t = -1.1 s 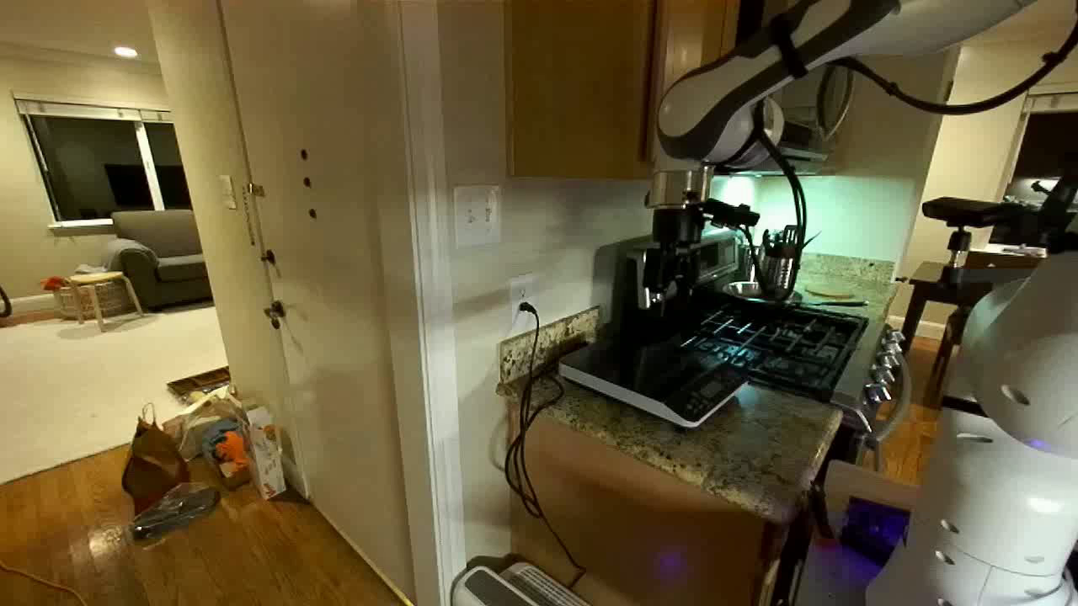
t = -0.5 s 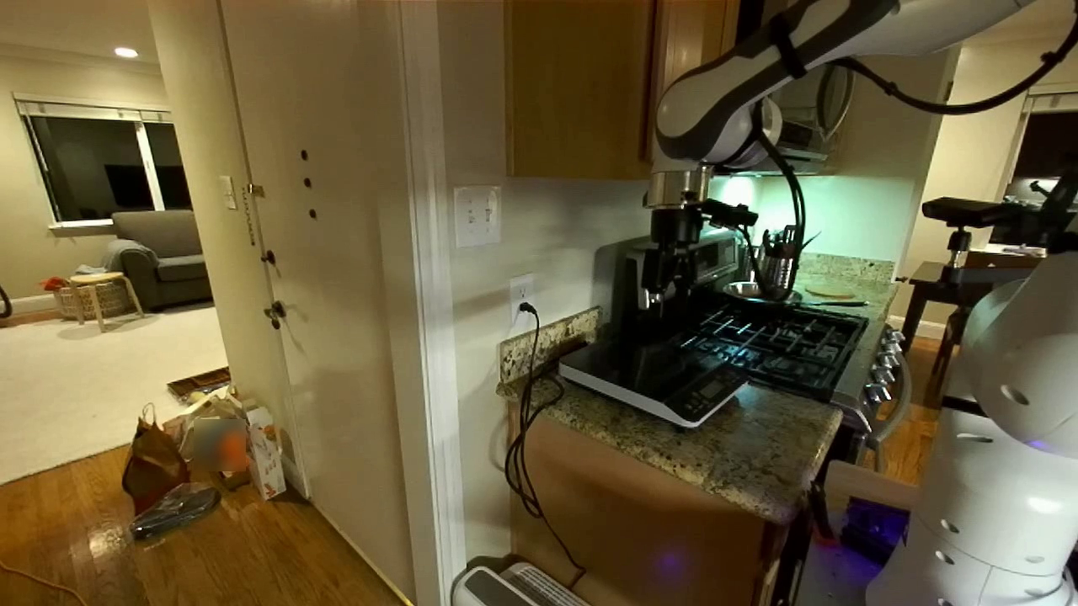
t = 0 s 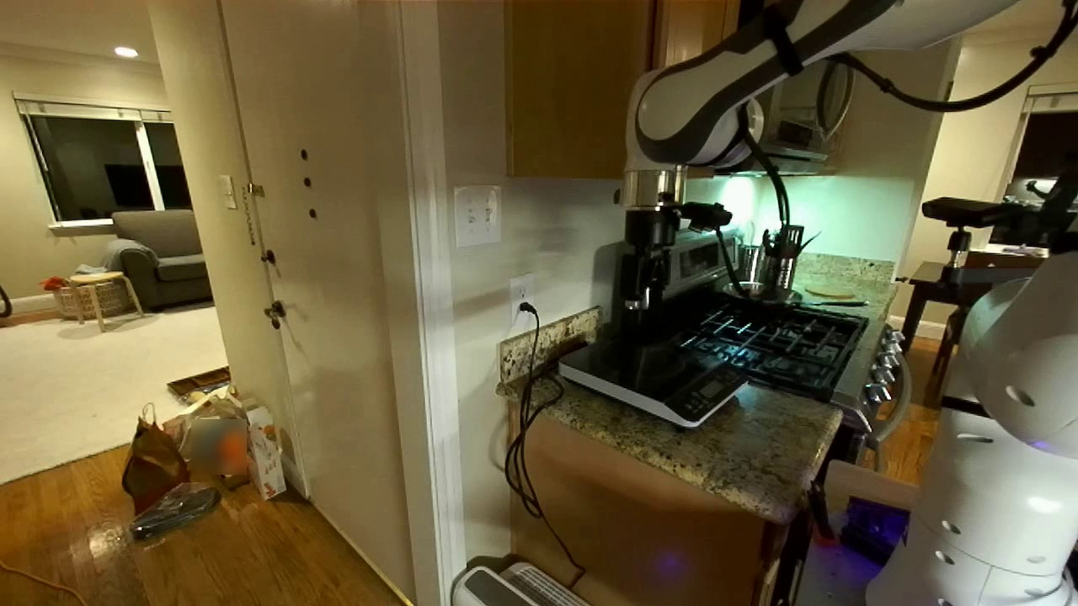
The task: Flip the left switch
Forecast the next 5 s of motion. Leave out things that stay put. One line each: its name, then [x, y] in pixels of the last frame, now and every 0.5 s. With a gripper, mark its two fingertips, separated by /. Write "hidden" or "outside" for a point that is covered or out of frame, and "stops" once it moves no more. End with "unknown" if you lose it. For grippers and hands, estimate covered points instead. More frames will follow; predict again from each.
gripper: [654, 312]/[635, 323] [611, 297]/[594, 313] [589, 284]/[571, 300] [585, 287]/[558, 296] [576, 284]/[537, 279] [574, 287]/[532, 268] [573, 284]/[535, 253] [572, 284]/[535, 252] [561, 259]/[530, 222] [532, 250]/[506, 213] [525, 253]/[500, 218]

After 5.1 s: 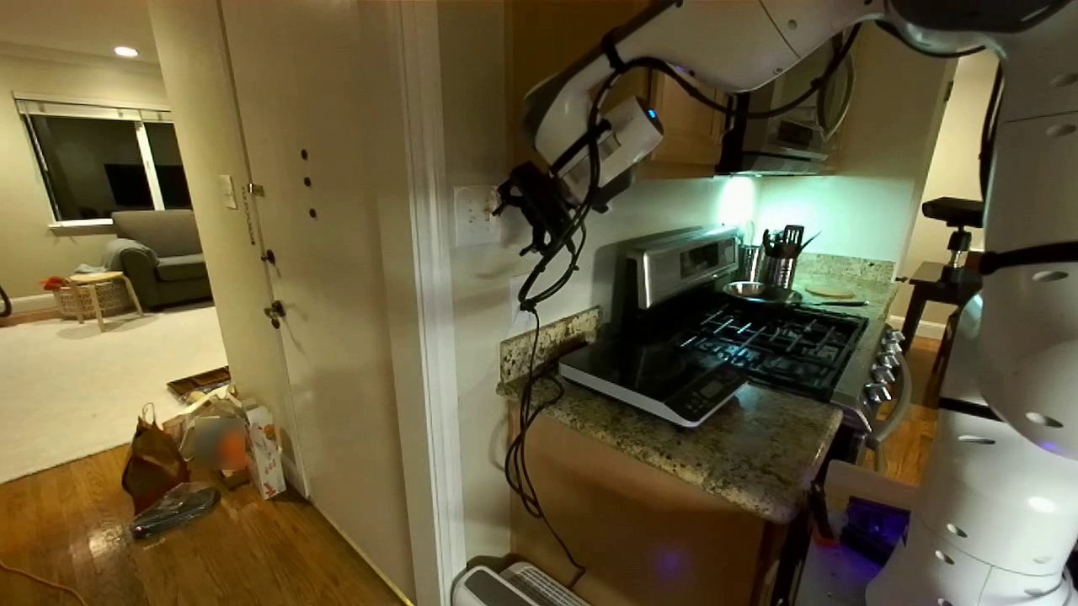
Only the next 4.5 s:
gripper: [524, 252]/[498, 216] [504, 237]/[478, 200] [499, 238]/[472, 203] [493, 237]/[468, 202] [487, 239]/[464, 204] [473, 227]/[451, 189] [471, 226]/[450, 188] [465, 205]/[444, 164] [460, 233]/[427, 196] [485, 324]/[439, 301]

